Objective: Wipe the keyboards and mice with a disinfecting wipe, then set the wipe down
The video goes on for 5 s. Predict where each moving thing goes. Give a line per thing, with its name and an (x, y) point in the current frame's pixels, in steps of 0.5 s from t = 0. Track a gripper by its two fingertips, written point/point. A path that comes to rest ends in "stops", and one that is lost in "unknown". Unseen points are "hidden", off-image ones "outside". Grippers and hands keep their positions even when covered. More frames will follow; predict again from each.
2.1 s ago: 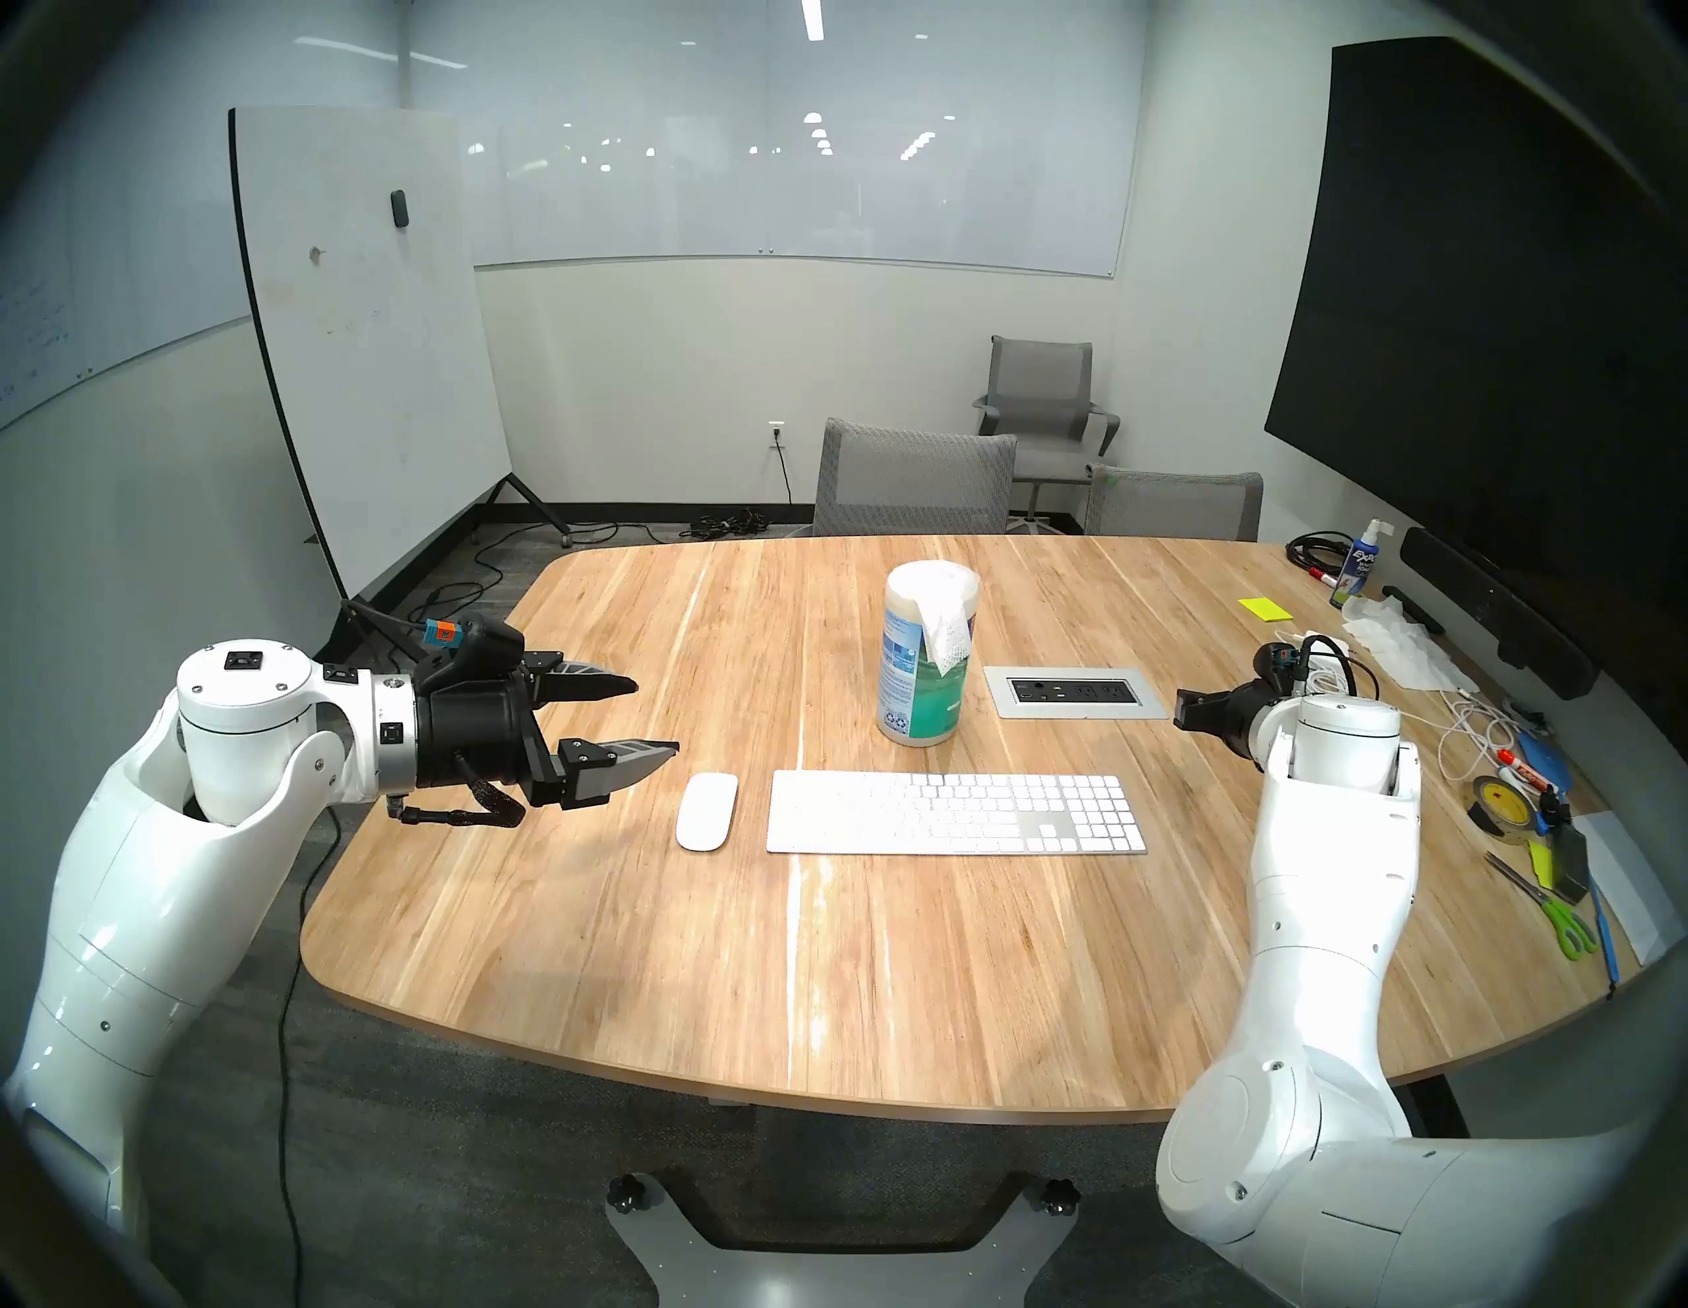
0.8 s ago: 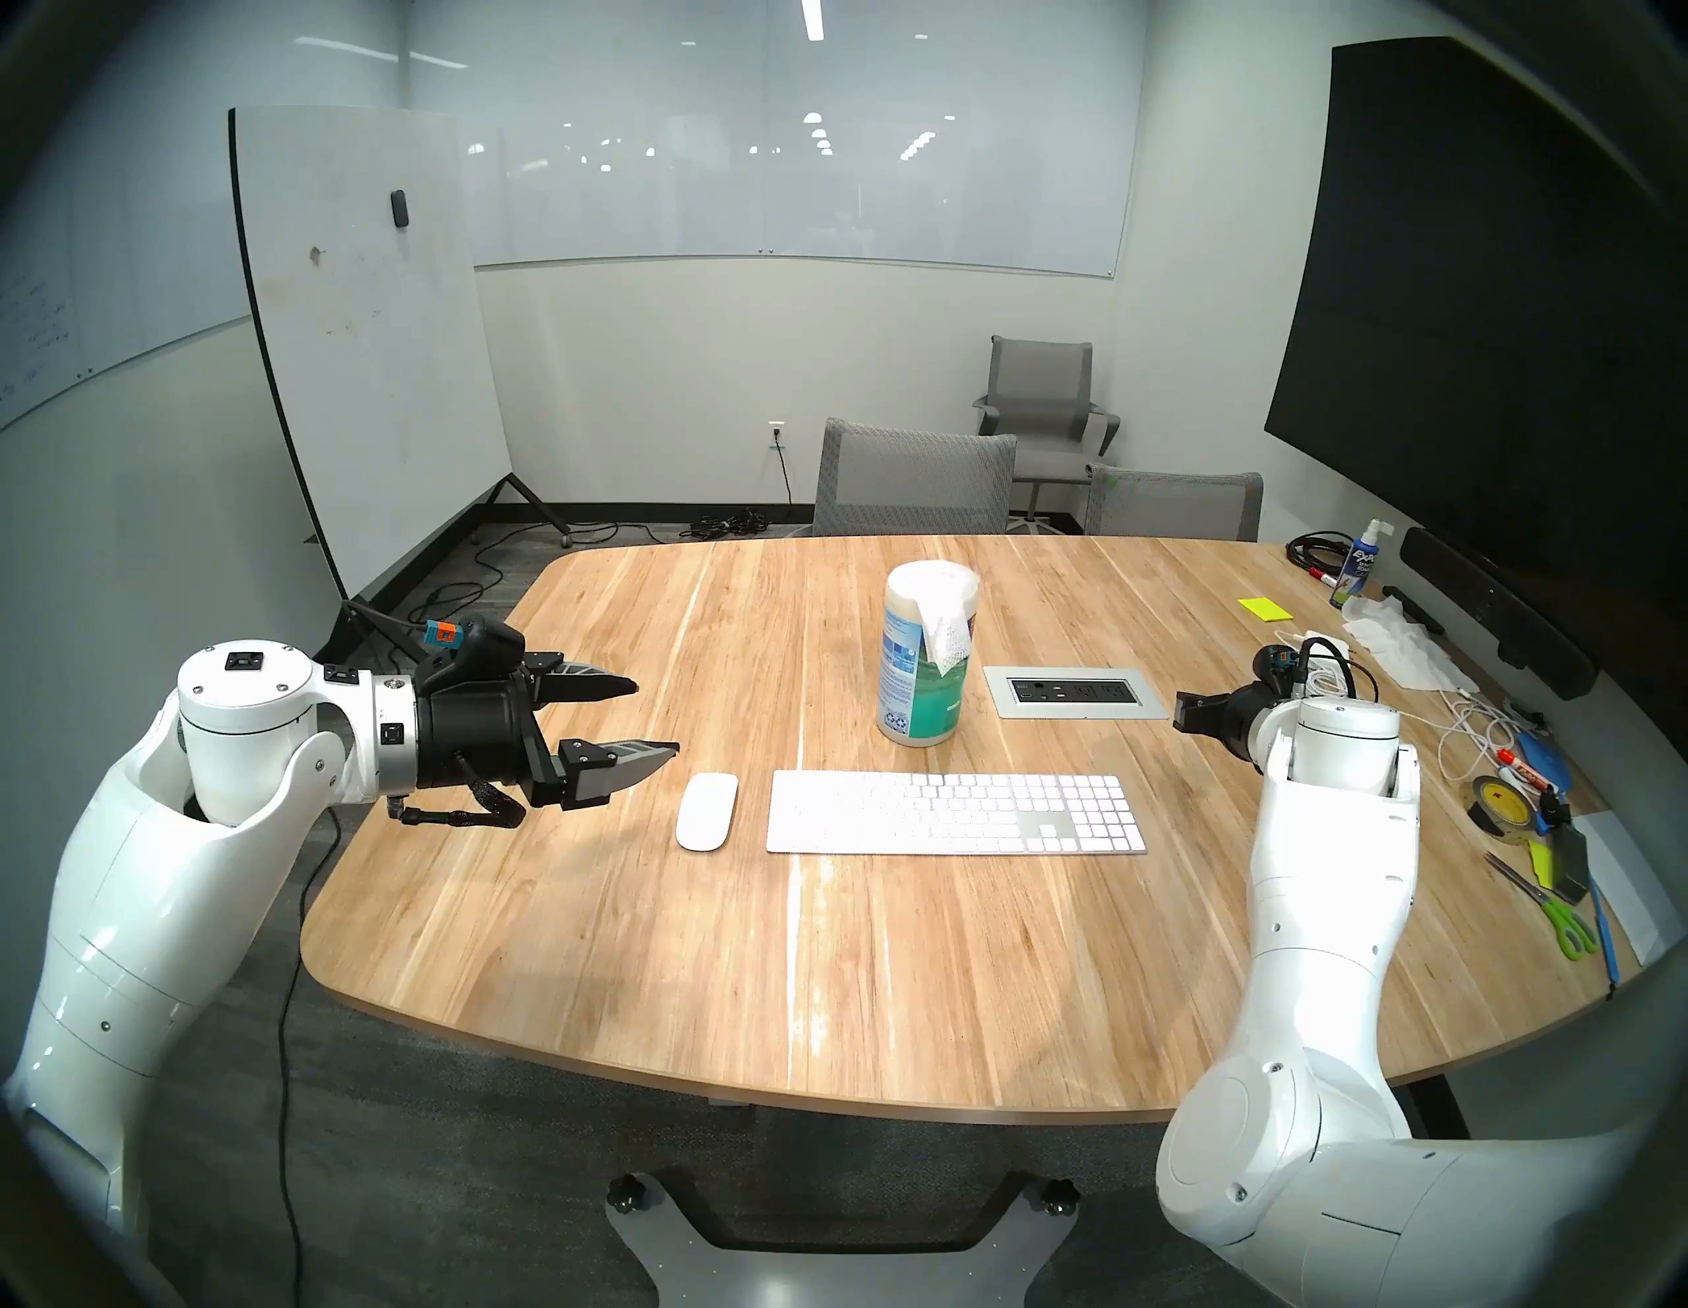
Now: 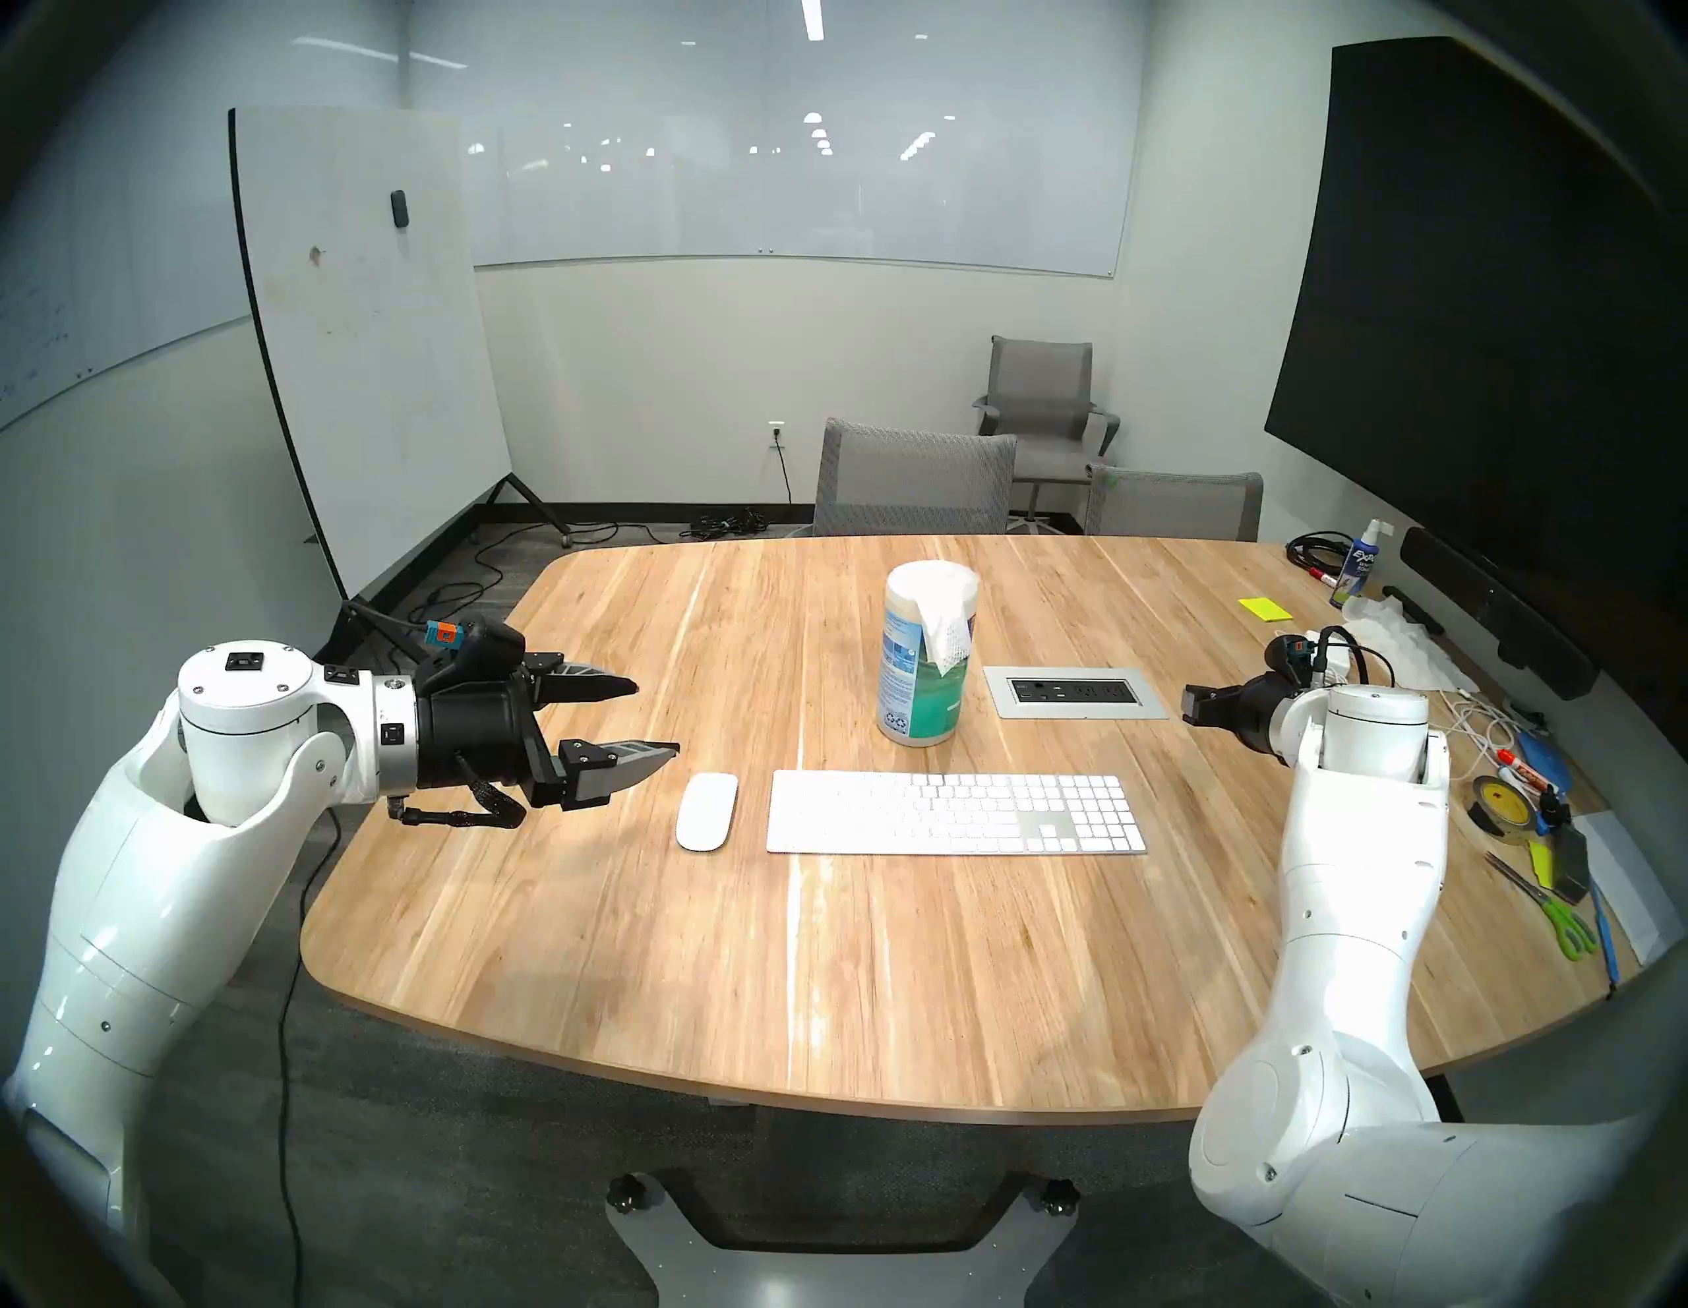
robot's right gripper: (1247, 698)/(1184, 695) (1258, 680)/(1199, 683) (1269, 698)/(1214, 707) (1270, 716)/(1218, 727) (1238, 730)/(1183, 741) (1204, 735)/(1147, 747) (1168, 746)/(1110, 762) (1159, 753)/(1102, 769) (1147, 747)/(1092, 765) (1070, 757)/(1016, 780) (1017, 748)/(959, 764)

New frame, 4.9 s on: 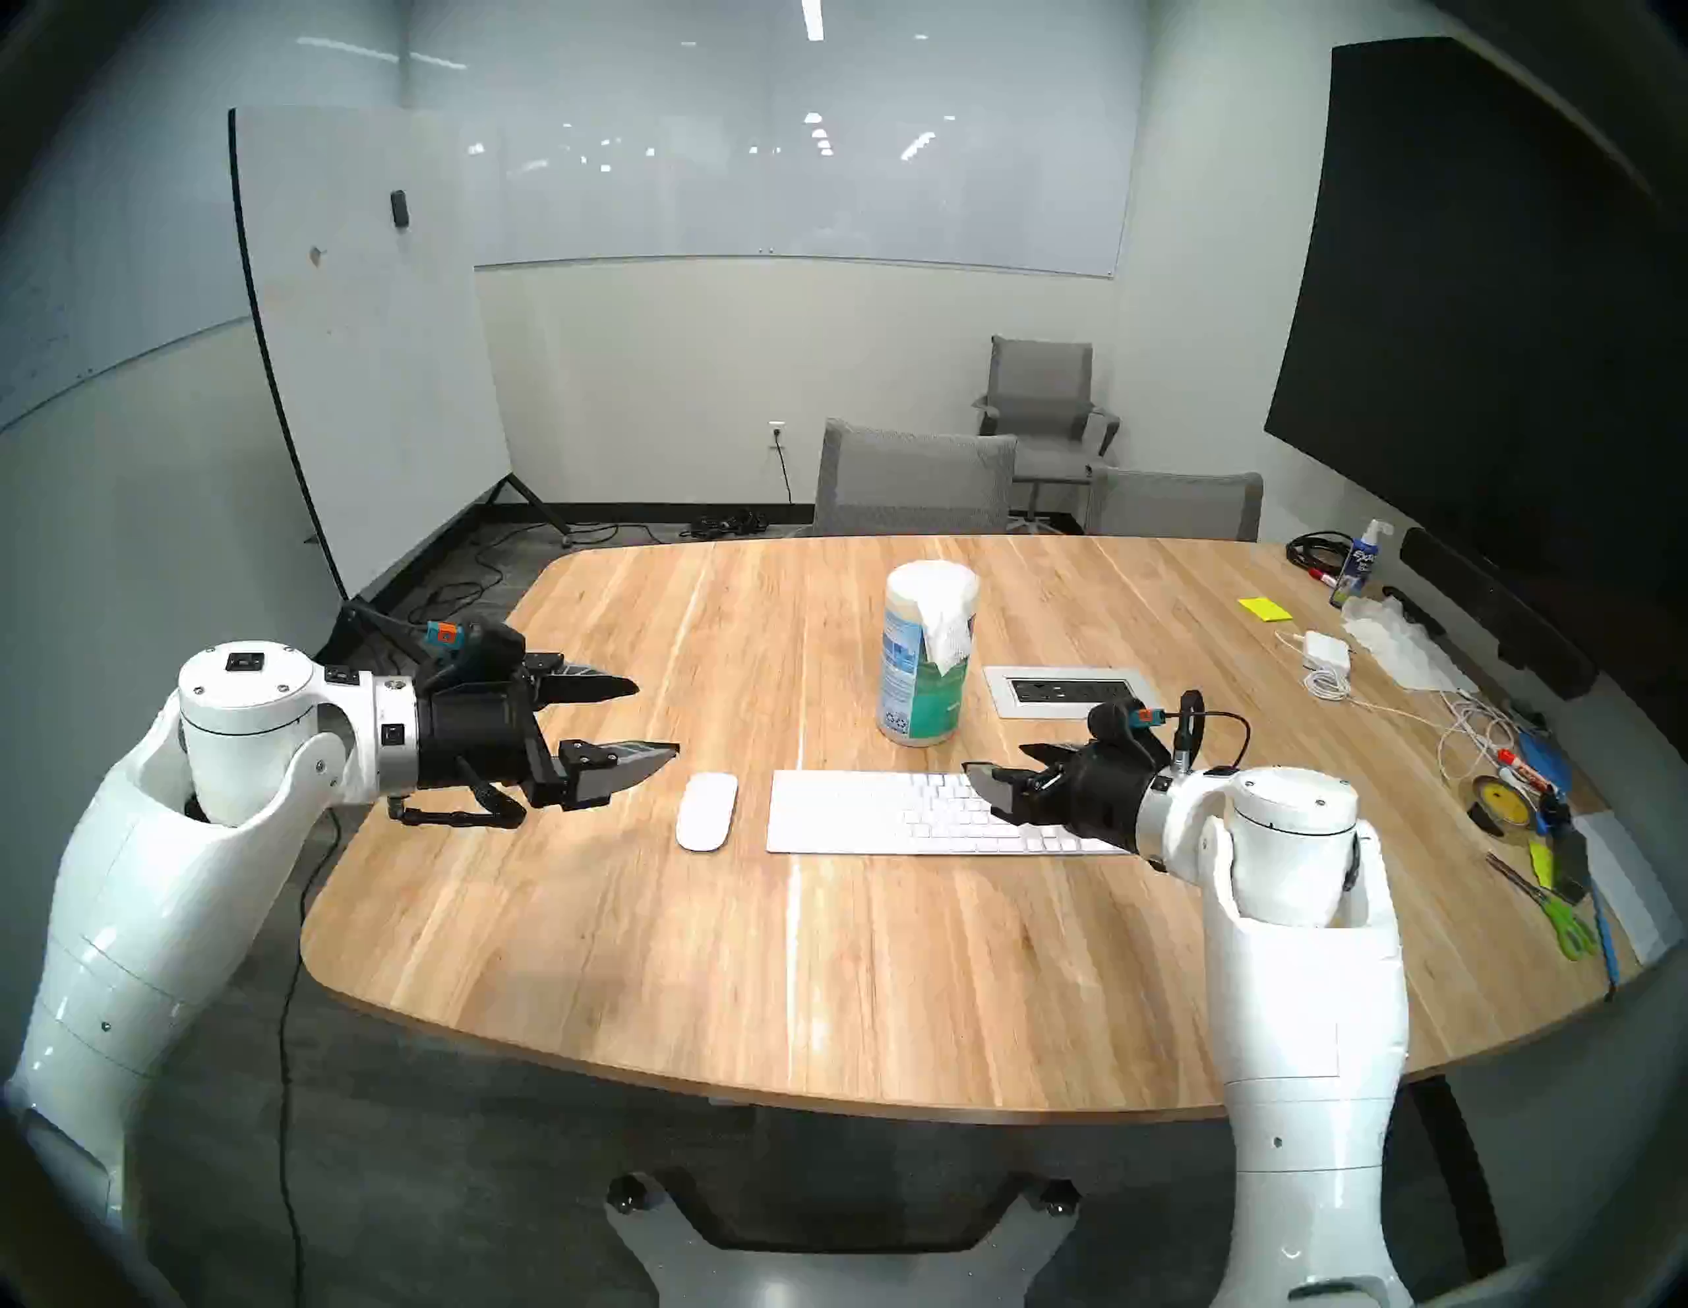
robot's right gripper: (1025, 751)/(969, 769) (992, 745)/(933, 753) (975, 728)/(915, 728) (974, 712)/(912, 705) (975, 698)/(914, 688) (973, 694)/(912, 682) (961, 690)/(925, 682) (957, 678)/(927, 671) (957, 668)/(926, 661) (948, 659)/(931, 655) (946, 656)/(944, 655)

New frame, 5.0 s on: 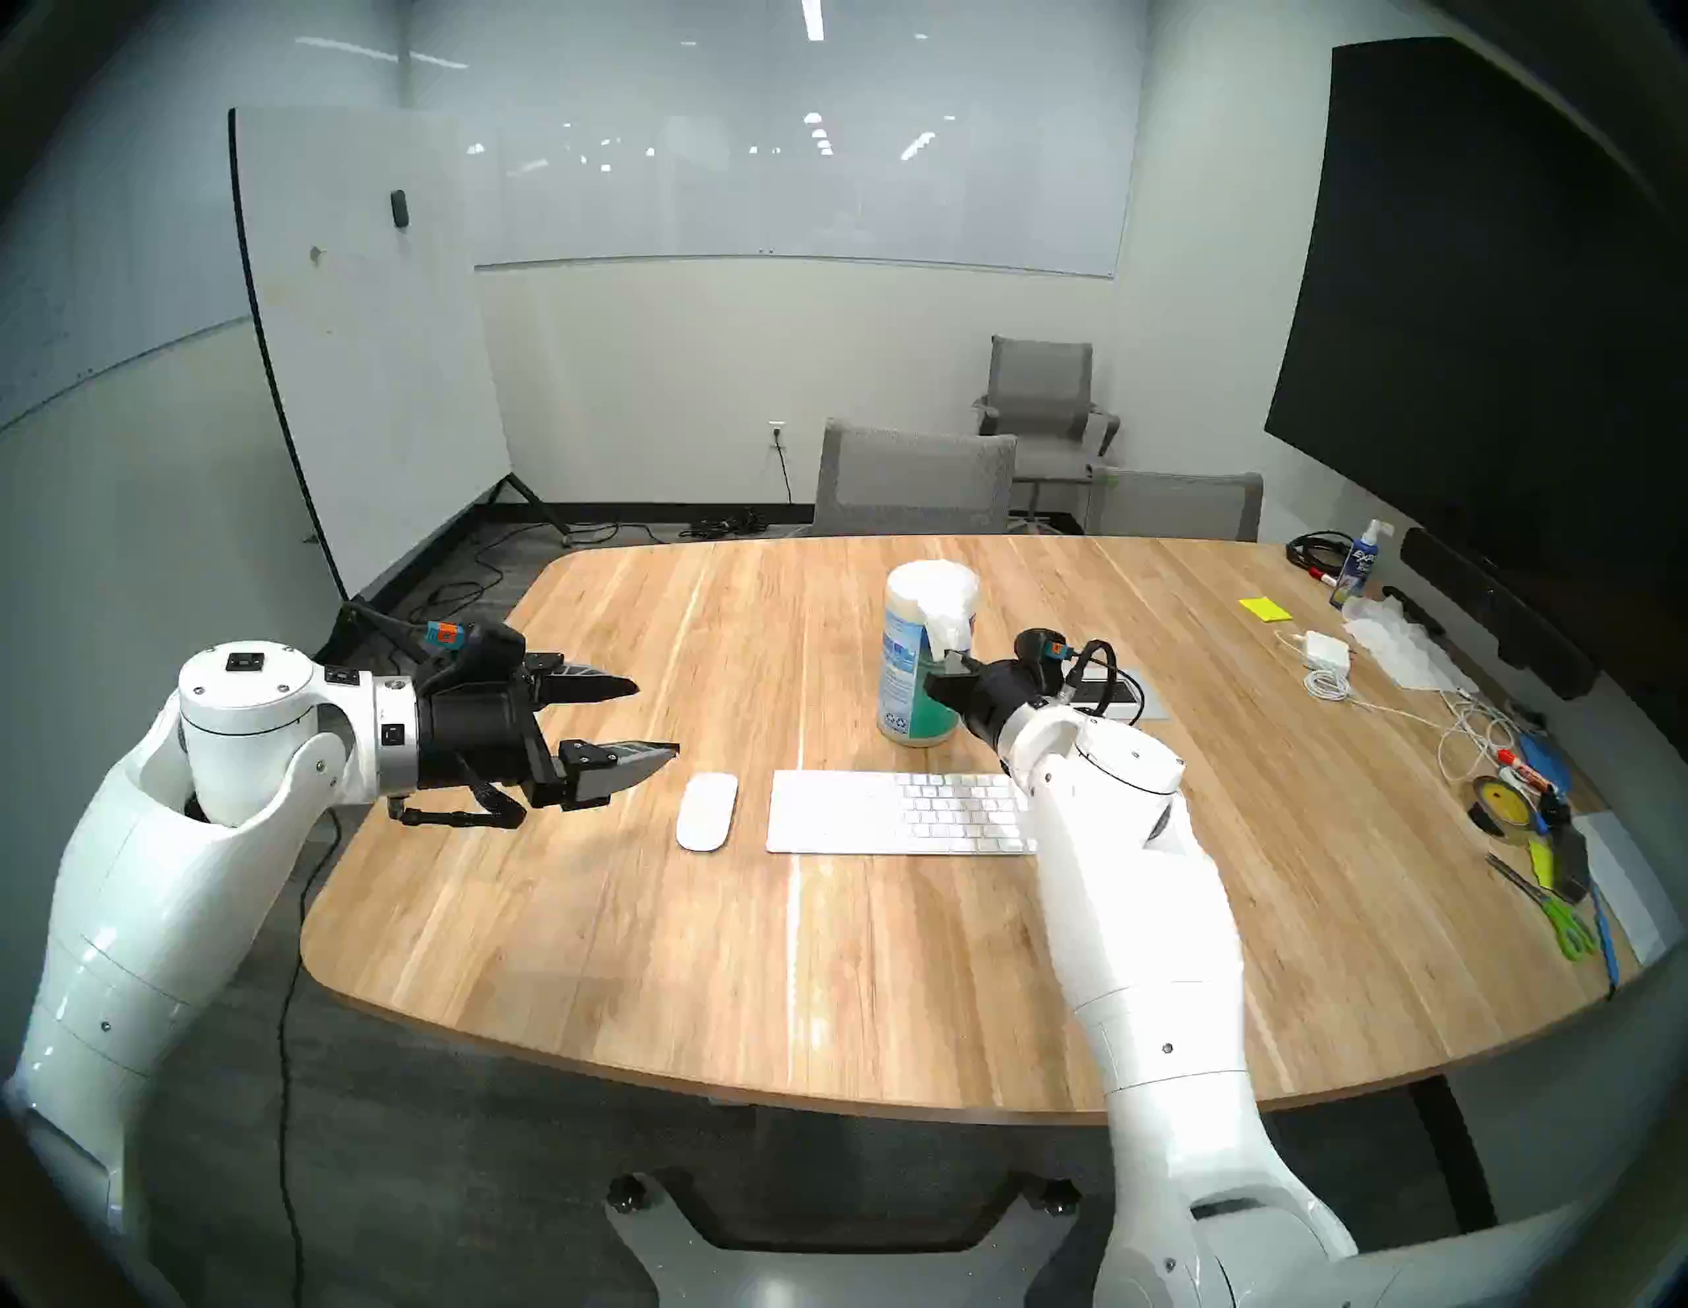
white disinfecting wipe: (942, 607) (945, 592) (950, 583) (957, 583) (982, 595) (1006, 607) (1025, 623) (1020, 656) (1021, 694) (1033, 733) (1040, 756)
robot's right gripper: (946, 656)/(944, 655) (974, 620)/(972, 620) (991, 598)/(989, 597) (1005, 573)/(1003, 572) (1032, 529)/(1030, 528) (1058, 498)/(1056, 497) (1049, 550)/(1047, 550) (1050, 585)/(1048, 585) (1043, 625)/(1041, 626) (1060, 668)/(1058, 669) (1074, 717)/(1072, 718)

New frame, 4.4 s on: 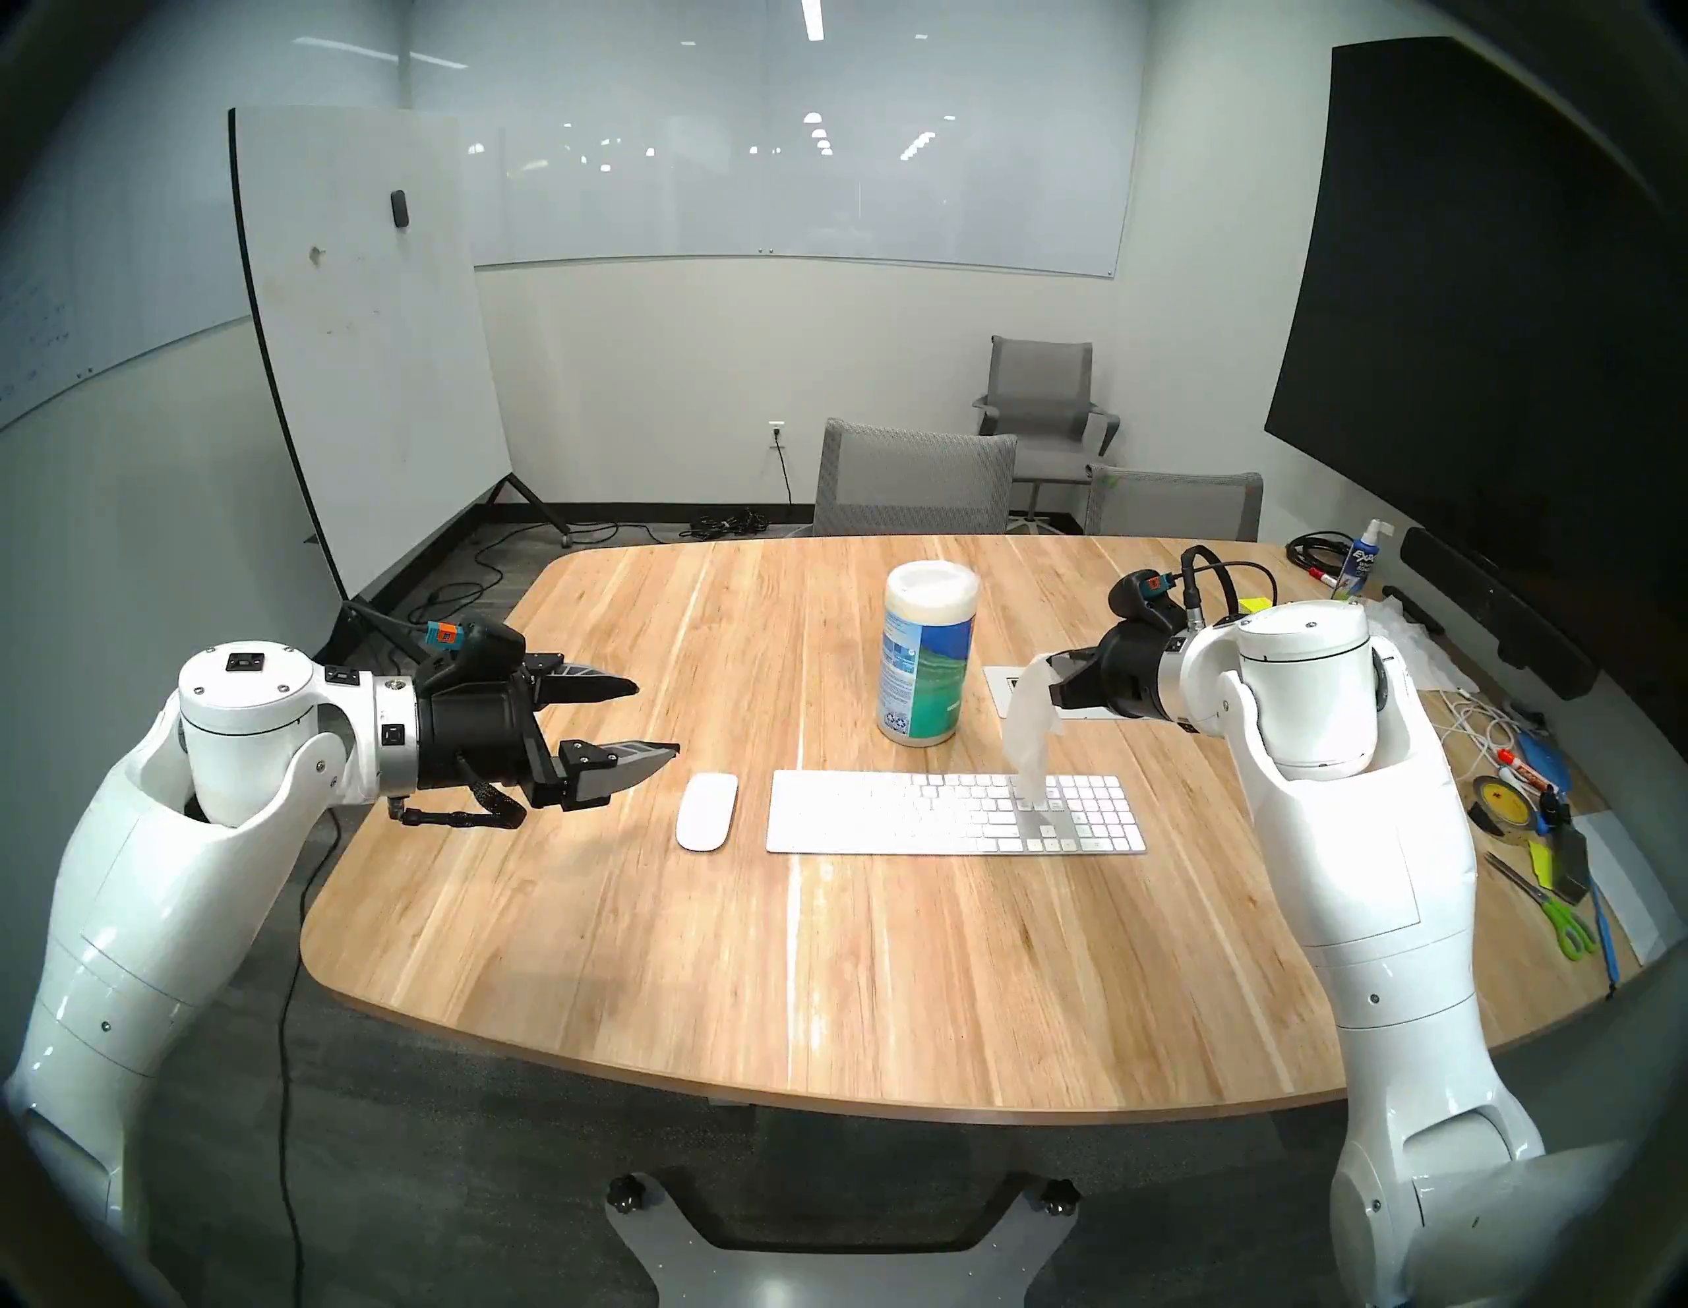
white disinfecting wipe: (1031, 728) (1039, 751) (1046, 775) (1053, 796) (1058, 804) stops
robot's right gripper: (1055, 660)/(1053, 661) (1073, 709)/(1070, 710) (1082, 749)/(1080, 751) (1101, 777)/(1099, 778) (1110, 803)/(1108, 804) (1111, 800)/(1109, 801) (1110, 800)/(1108, 801) (1109, 802)/(1107, 803) (1116, 808)/(1114, 809) (1135, 809)/(1133, 810) (1117, 800)/(1115, 801)

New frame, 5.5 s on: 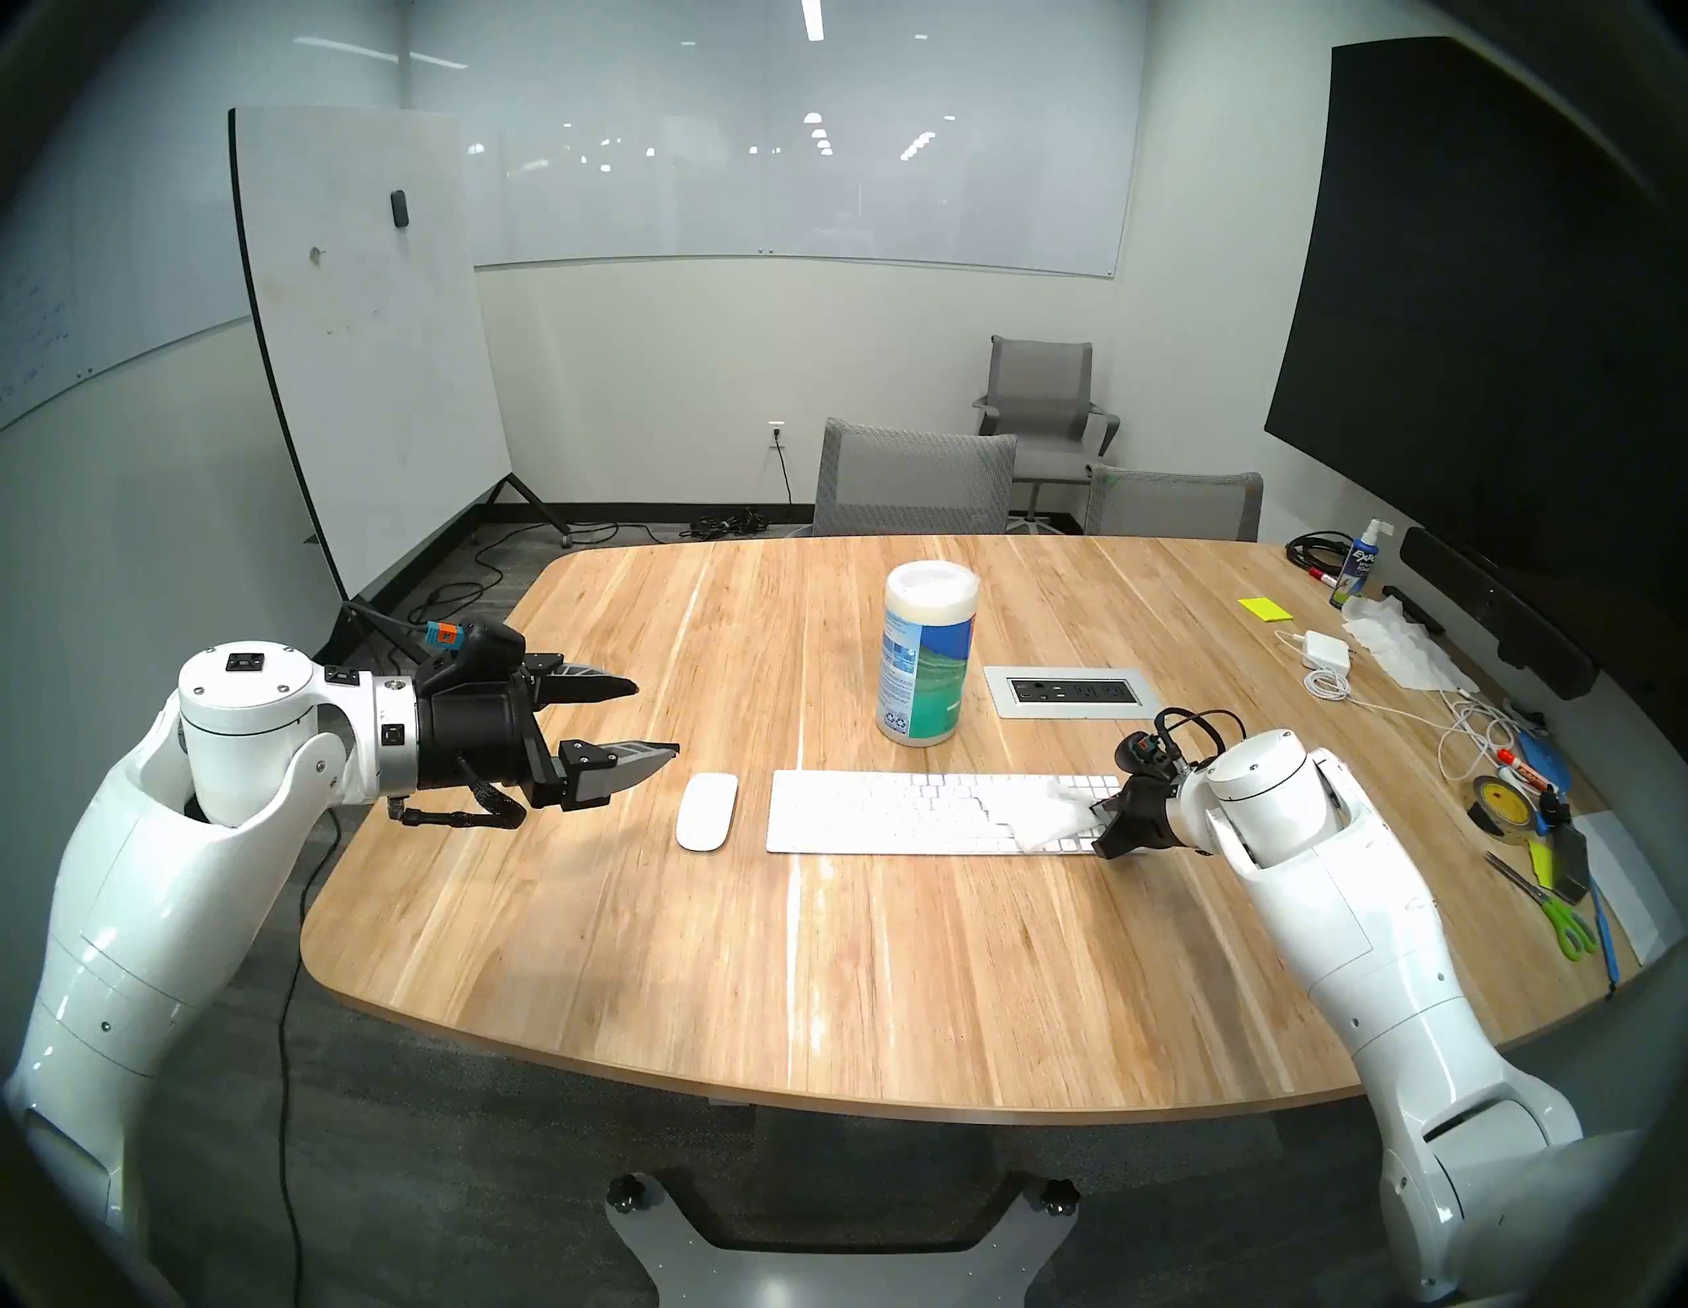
white disinfecting wipe: (1042, 817) (1054, 816) (1058, 816) (1034, 823) (1018, 831) (997, 836) (979, 840) (961, 843) (938, 847) (920, 847) (901, 847)
robot's right gripper: (1096, 808)/(1094, 809) (1102, 806)/(1100, 808) (1118, 802)/(1116, 803) (1093, 816)/(1091, 817) (1081, 835)/(1079, 836) (1059, 847)/(1057, 849) (1036, 846)/(1034, 848) (1032, 829)/(1031, 830) (1000, 851)/(998, 853) (983, 841)/(980, 842) (968, 828)/(966, 830)

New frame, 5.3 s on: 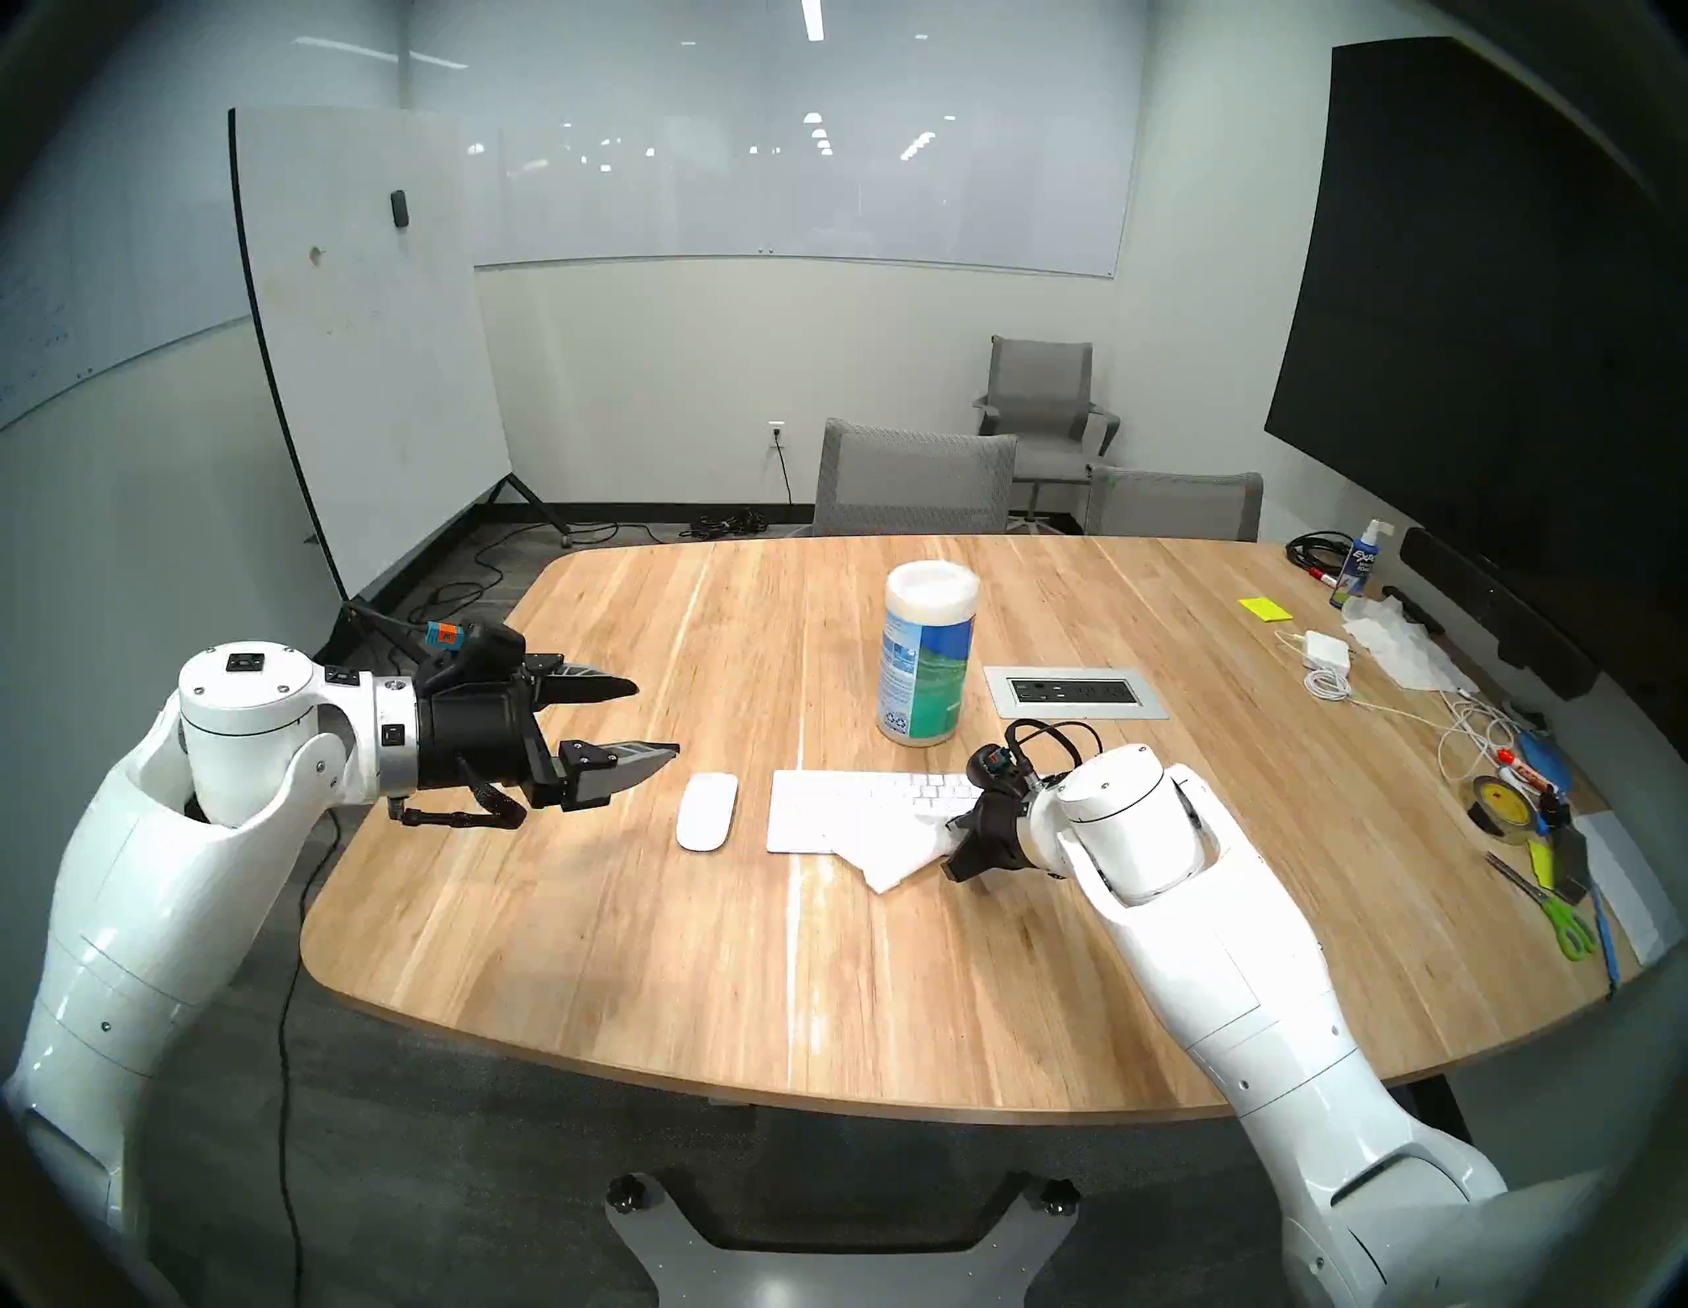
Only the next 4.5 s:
white disinfecting wipe: (889, 847) (860, 852) (828, 863) (796, 874) (762, 887) (733, 895) (733, 885) (744, 870) (746, 852) (753, 834)
robot's right gripper: (953, 824)/(952, 826) (923, 822)/(921, 824) (894, 840)/(892, 841) (860, 840)/(858, 841) (822, 844)/(820, 845) (776, 858)/(774, 860) (761, 831)/(759, 832) (765, 800)/(763, 801) (790, 794)/(788, 795) (807, 777)/(805, 778)

